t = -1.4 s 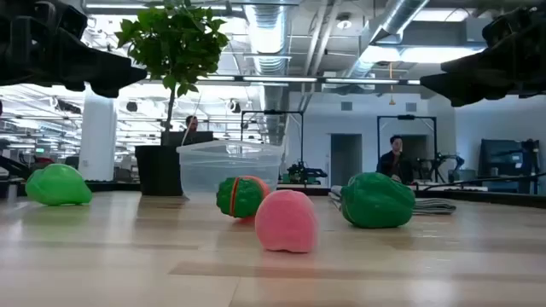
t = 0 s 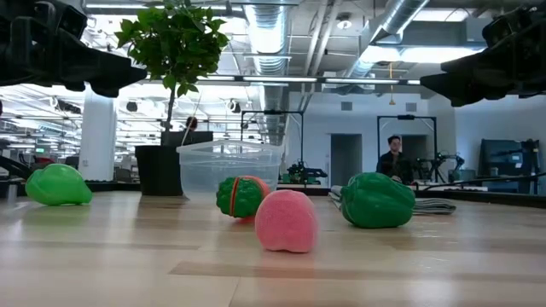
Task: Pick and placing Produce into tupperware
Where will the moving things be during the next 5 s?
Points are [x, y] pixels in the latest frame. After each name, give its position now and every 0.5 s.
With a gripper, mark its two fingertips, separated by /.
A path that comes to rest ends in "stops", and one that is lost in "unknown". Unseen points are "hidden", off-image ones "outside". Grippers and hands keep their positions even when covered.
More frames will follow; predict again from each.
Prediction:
robot's left gripper: [147, 76]/[132, 67] [147, 76]/[132, 67] [147, 76]/[132, 67] [146, 78]/[132, 64] [148, 81]/[137, 64] [149, 74]/[137, 63] [140, 68]/[118, 52] outside outside [156, 59]/[132, 39] [101, 93]/[89, 91]
robot's right gripper: [441, 70]/[420, 84] [441, 70]/[420, 84] [441, 70]/[420, 84] [441, 70]/[420, 84] [441, 63]/[421, 87] [428, 73]/[417, 89] [430, 74]/[417, 90] [429, 49]/[415, 67] [431, 57]/[412, 81] [416, 46]/[394, 68] [410, 65]/[387, 84]

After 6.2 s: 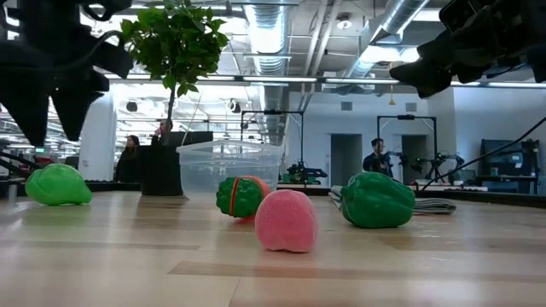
robot's left gripper: [74, 142]/[39, 146] [86, 151]/[61, 149] [76, 165]/[55, 161] [57, 182]/[50, 176] [49, 183]/[59, 173] [50, 195]/[57, 192] [44, 204]/[46, 204] [53, 202]/[55, 201] stops
robot's right gripper: [419, 54]/[391, 75] [416, 65]/[389, 84] [413, 61]/[385, 80] [412, 60]/[385, 80] [413, 60]/[385, 80] [413, 61]/[386, 81] [414, 64]/[386, 84] stops

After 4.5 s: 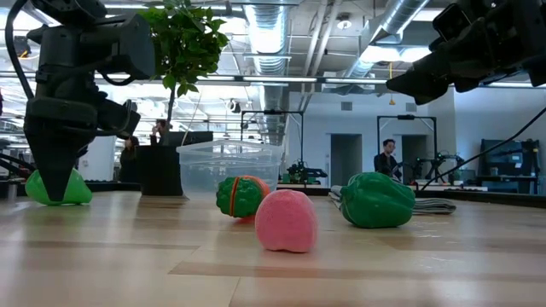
light green toy vegetable: [58, 185] [57, 185] [57, 185] [58, 184] [76, 170] [144, 128] [183, 122] [221, 117] [227, 145] [225, 160] [222, 183]
robot's left gripper: [55, 202]/[54, 201] [57, 201]/[55, 201] [57, 202]/[55, 201] [56, 201]/[54, 201] [78, 188]/[75, 185] [159, 128]/[158, 123] [208, 109]/[211, 106] [225, 129]/[229, 127] [231, 154]/[235, 154] [230, 154]/[235, 154] [235, 142]/[239, 138]
robot's right gripper: [415, 68]/[387, 87] [415, 68]/[387, 87] [415, 68]/[387, 87] [415, 69]/[388, 87] [415, 69]/[388, 87] [416, 70]/[388, 89] [416, 70]/[388, 89] [416, 73]/[388, 91] [413, 94]/[386, 109] stops

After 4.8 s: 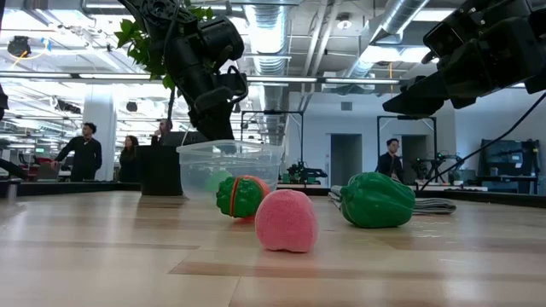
robot's left gripper: [230, 153]/[235, 153] [225, 122]/[223, 112] [196, 69]/[190, 59] [154, 70]/[142, 58] [96, 82]/[62, 51] [54, 136]/outside [49, 139]/outside [35, 167]/outside [33, 172]/outside [27, 183]/outside [29, 185]/outside
robot's right gripper: [411, 93]/[384, 109] [412, 95]/[385, 111] [411, 91]/[384, 108] [418, 83]/[387, 102] [418, 83]/[387, 101] [419, 70]/[387, 91] stops

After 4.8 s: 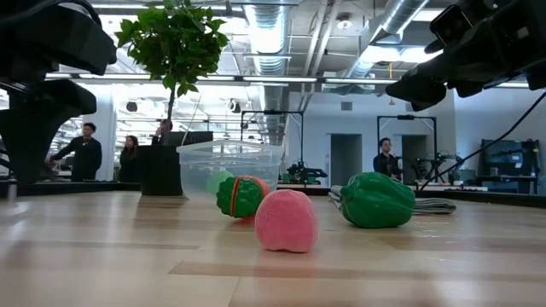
robot's left gripper: [27, 185]/outside [31, 184]/outside [27, 184]/outside outside [8, 211]/outside [4, 213]/outside outside [4, 214]/outside [8, 213]/outside [45, 170]/[2, 169] [41, 166]/outside

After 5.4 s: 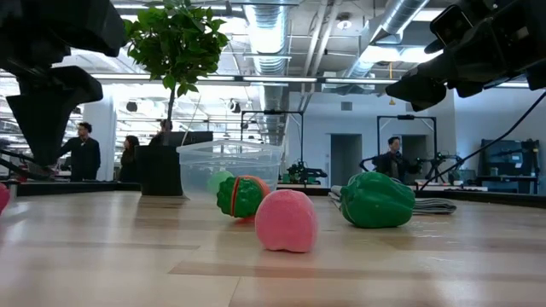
robot's left gripper: [50, 166]/outside [45, 181]/outside [33, 198]/outside [35, 202]/outside [30, 203]/outside [23, 205]/outside [21, 204]/outside [19, 205]/outside [15, 205]/outside [14, 204]/outside outside

